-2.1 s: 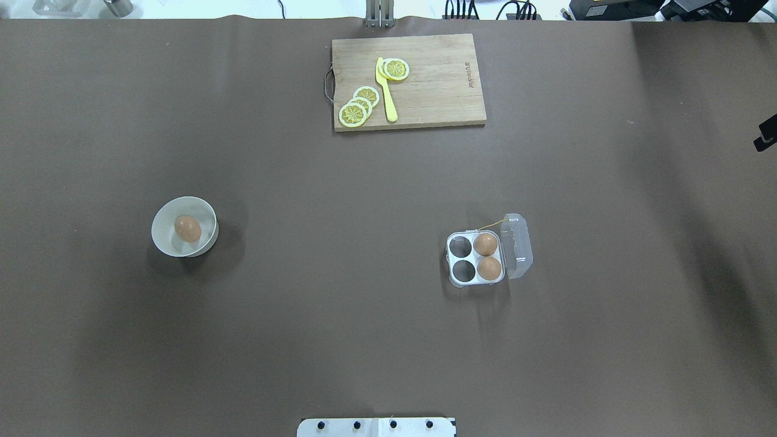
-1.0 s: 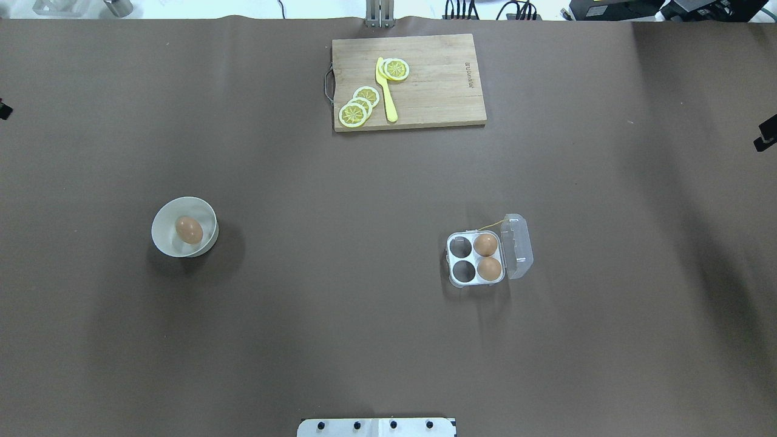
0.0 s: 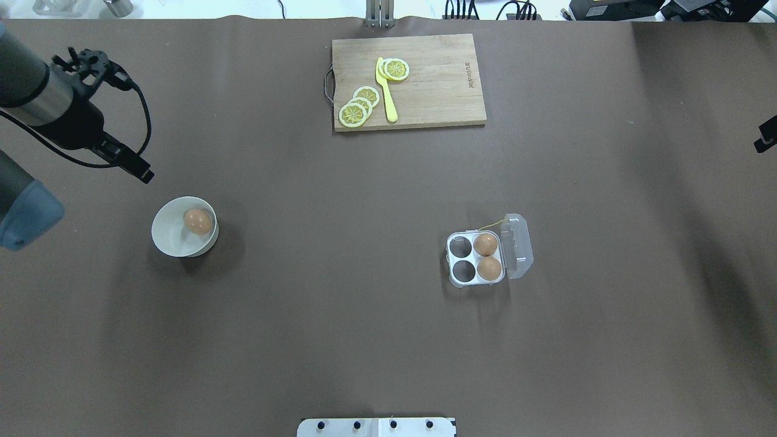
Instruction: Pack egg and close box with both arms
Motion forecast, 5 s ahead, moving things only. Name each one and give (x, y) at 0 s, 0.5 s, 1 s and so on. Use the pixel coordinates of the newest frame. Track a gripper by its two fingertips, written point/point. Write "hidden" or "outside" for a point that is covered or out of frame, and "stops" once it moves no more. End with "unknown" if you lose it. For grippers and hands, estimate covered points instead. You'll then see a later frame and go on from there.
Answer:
robot's left gripper: (114, 157)/(149, 179) (158, 193)/(188, 211) (170, 204)/(199, 223) (178, 207)/(203, 224) (182, 208)/(204, 224) (184, 210)/(207, 226) (190, 218)/(210, 232) stops

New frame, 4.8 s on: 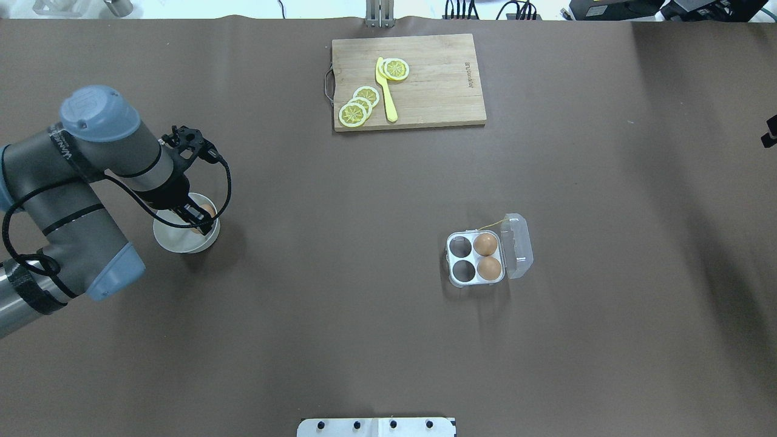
brown egg: (204, 216) (213, 196) (239, 171) (301, 151) (379, 152) (431, 166) (446, 181) (447, 188) (447, 194) (453, 210) (459, 224)
robot's left gripper: (193, 220)/(208, 231) (194, 207)/(209, 219) (228, 176)/(245, 187) (290, 156)/(309, 163) (373, 160)/(395, 165) (429, 181)/(451, 185) (439, 195)/(462, 200) (438, 197)/(460, 201) (437, 201)/(460, 205) (445, 221)/(468, 225) (449, 231)/(472, 236)

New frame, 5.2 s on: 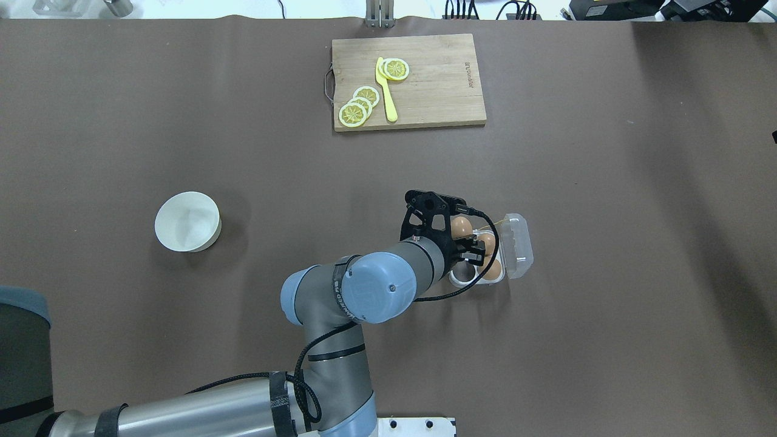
brown egg: (460, 228) hidden (460, 246) stops
robot's left gripper: (451, 233)/(474, 239) (441, 232)/(486, 243) (436, 209)/(481, 224) (363, 134)/(404, 146) (180, 42)/(215, 46) outside/(38, 6) outside outside outside outside outside
robot's right gripper: outside outside outside outside (769, 109)/outside (704, 126)/(747, 114) (611, 209)/(640, 187) (552, 273)/(563, 259) (526, 280)/(534, 269) (497, 273)/(503, 264) (492, 255)/(505, 237)

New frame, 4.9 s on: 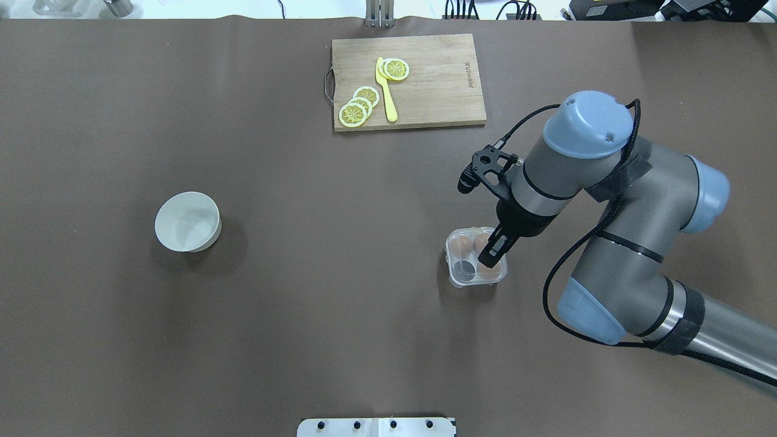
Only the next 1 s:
robot's right gripper: (490, 259)/(501, 243) (553, 193)/(585, 168) (662, 119)/(705, 102)

